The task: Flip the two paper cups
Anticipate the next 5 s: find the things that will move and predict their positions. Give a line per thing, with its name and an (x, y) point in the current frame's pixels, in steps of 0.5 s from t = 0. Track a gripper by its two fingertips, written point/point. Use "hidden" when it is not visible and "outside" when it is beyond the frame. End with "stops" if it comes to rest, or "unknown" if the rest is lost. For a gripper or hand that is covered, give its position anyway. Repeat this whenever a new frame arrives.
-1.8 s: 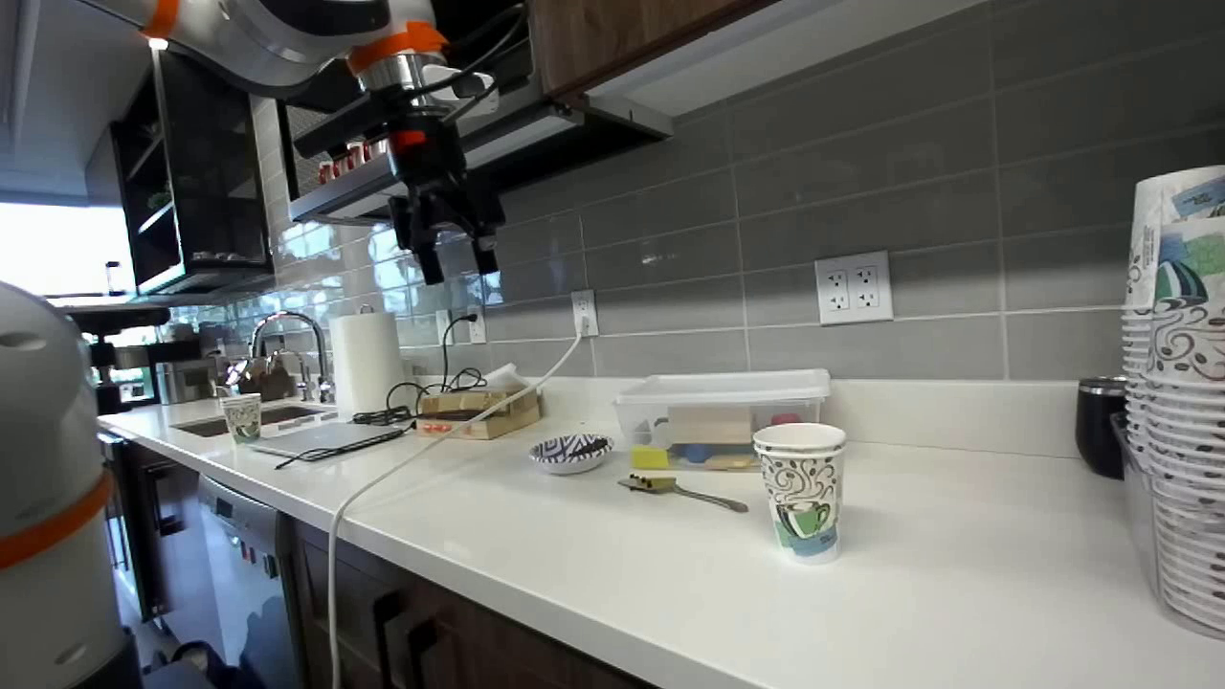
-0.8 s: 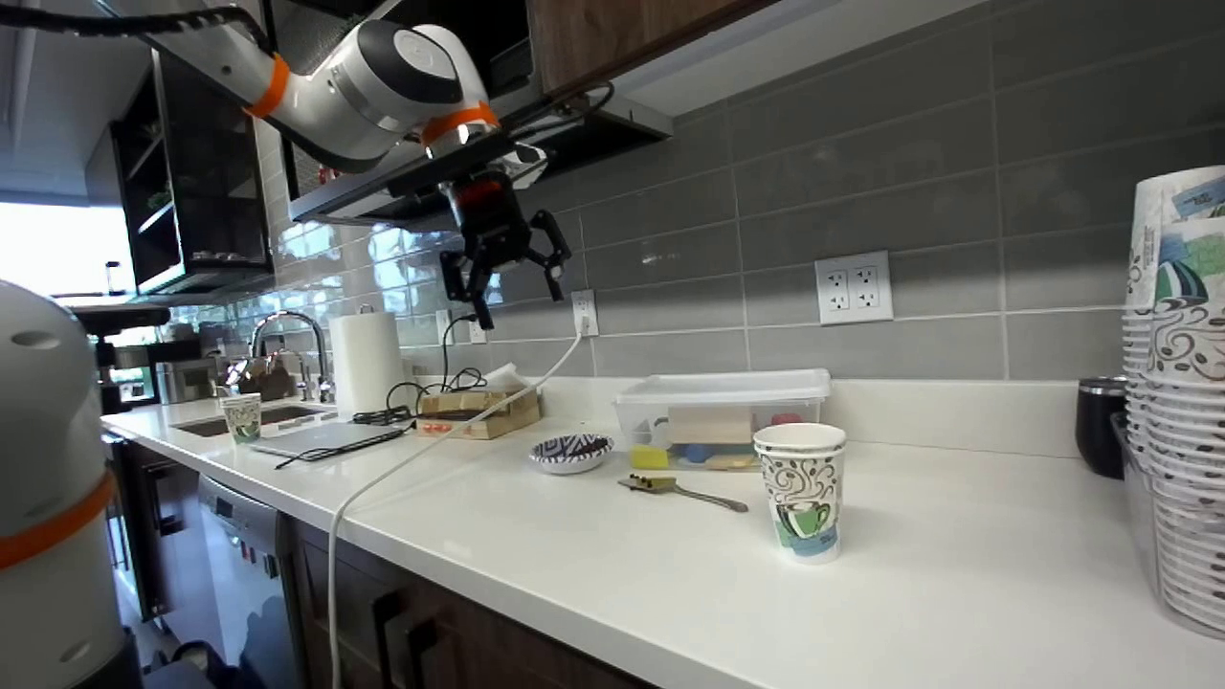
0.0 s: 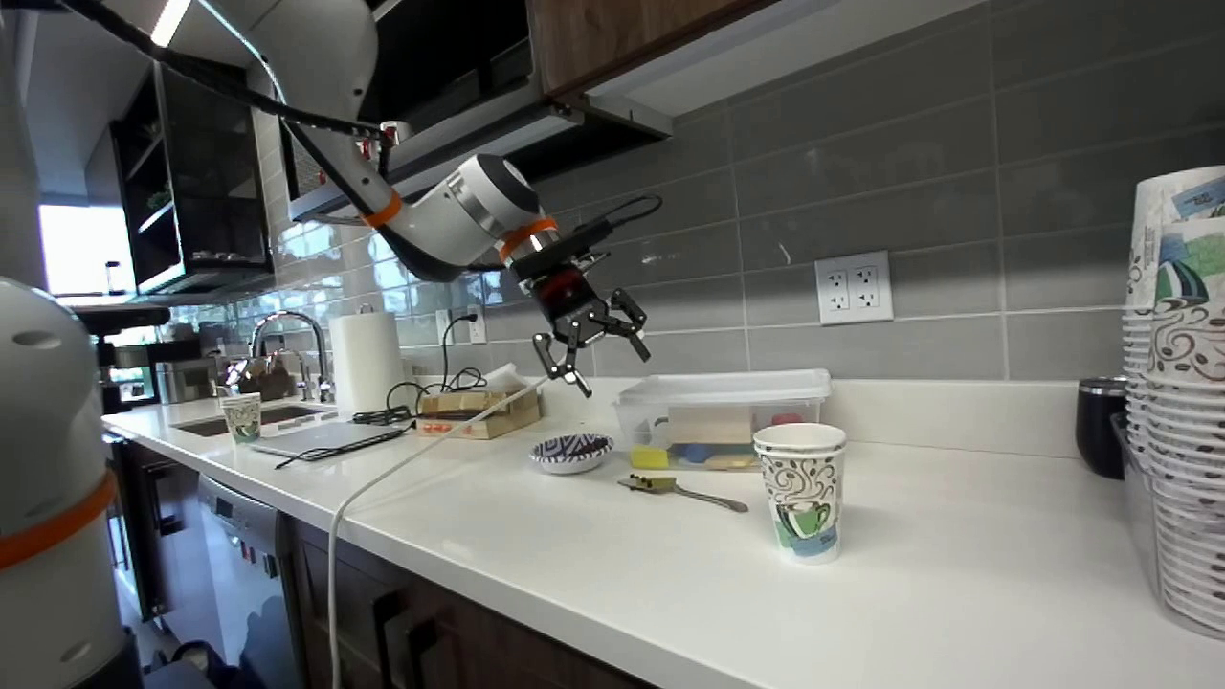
nested patterned paper cups: (802, 492) (802, 492) (802, 492) (802, 492) (802, 492) (802, 492) (805, 494) (812, 497) (819, 500) (824, 503) (828, 505)
gripper: (647, 360)/(594, 393) (686, 389)/(644, 428) (722, 418)/(683, 462) (747, 459)/(706, 507) (765, 489)/(722, 541) (773, 498)/(734, 548) (810, 514)/(781, 564) (827, 506)/(802, 555) (821, 483)/(797, 528) (861, 507)/(833, 558) (875, 525)/(856, 567)

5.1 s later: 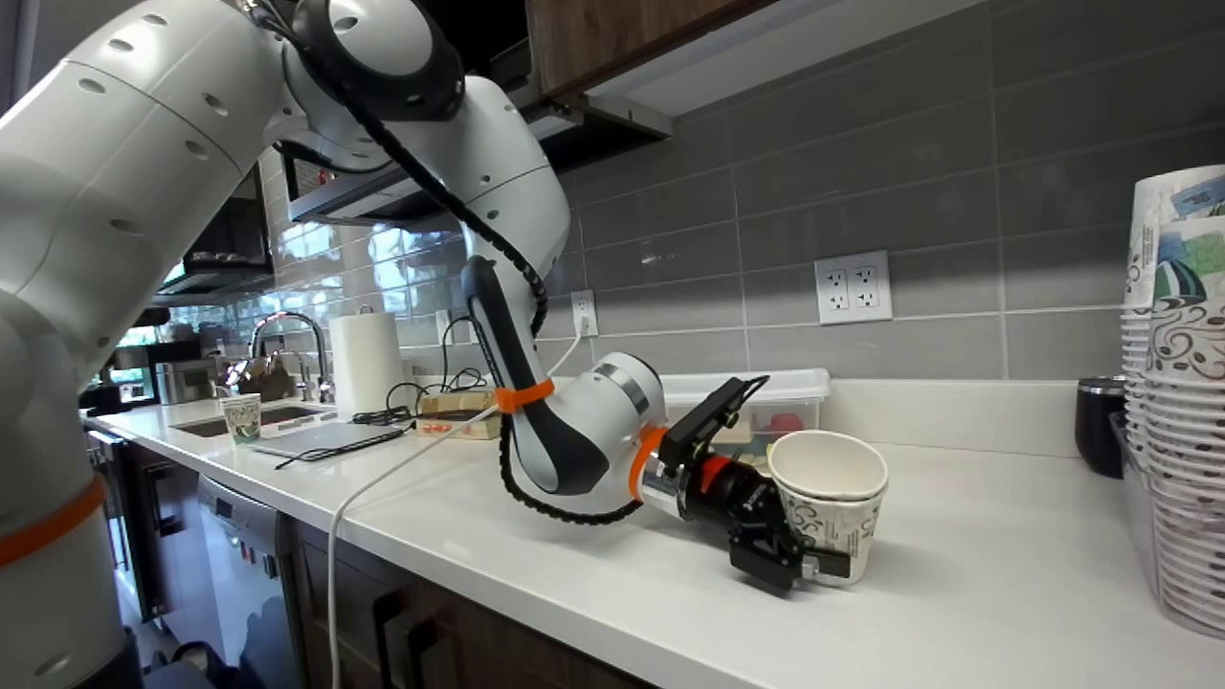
nested patterned paper cups: (829, 505) (807, 456) (786, 406) (791, 404) (808, 440) (827, 440) (842, 434) (860, 429) (866, 453) (872, 476) (875, 492)
gripper: (876, 527)/(858, 567) (837, 507)/(809, 544) (811, 420)/(780, 453) (856, 415)/(822, 456) (873, 421)/(843, 463) (887, 398)/(865, 438) (896, 396)/(877, 426) (909, 389)/(890, 409) (914, 416)/(892, 427) (924, 436)/(900, 442) (925, 451)/(902, 453)

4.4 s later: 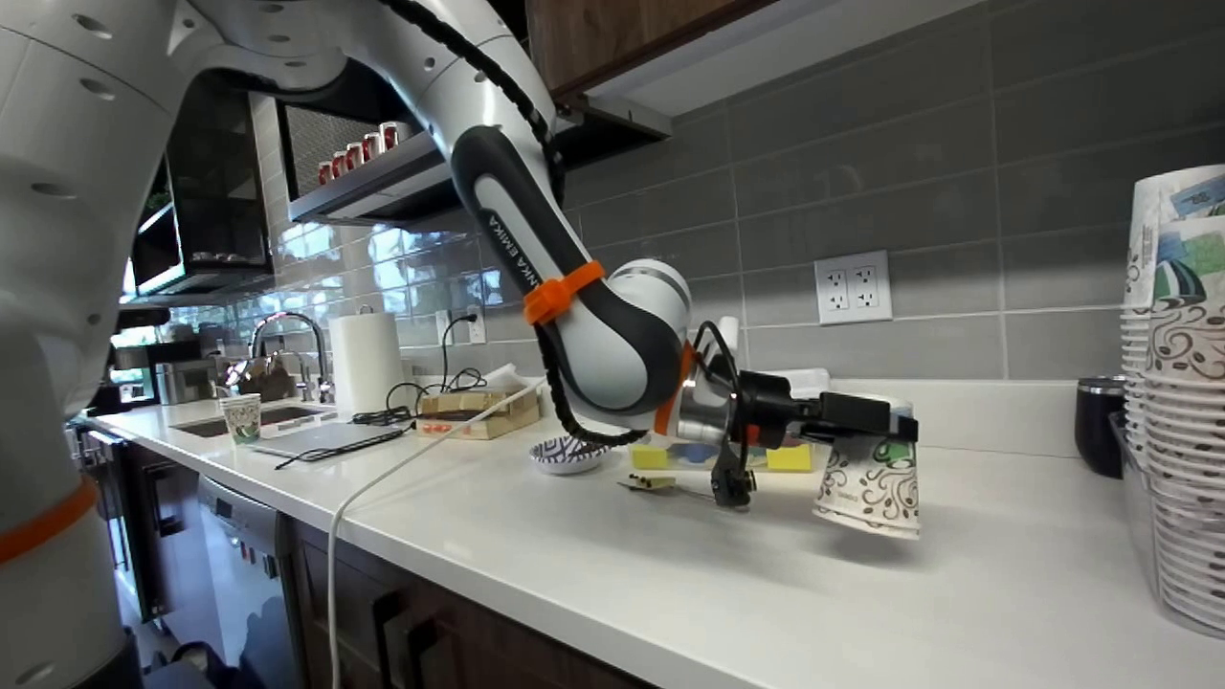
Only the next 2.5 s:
nested patterned paper cups: (871, 473) (876, 491) (869, 496) (869, 510) (876, 517) (882, 524)
gripper: (921, 432)/(897, 439) (928, 451)/(905, 454) (915, 453)/(894, 454) (914, 466)/(888, 465) (914, 469)/(883, 467) (926, 433)/(896, 431)

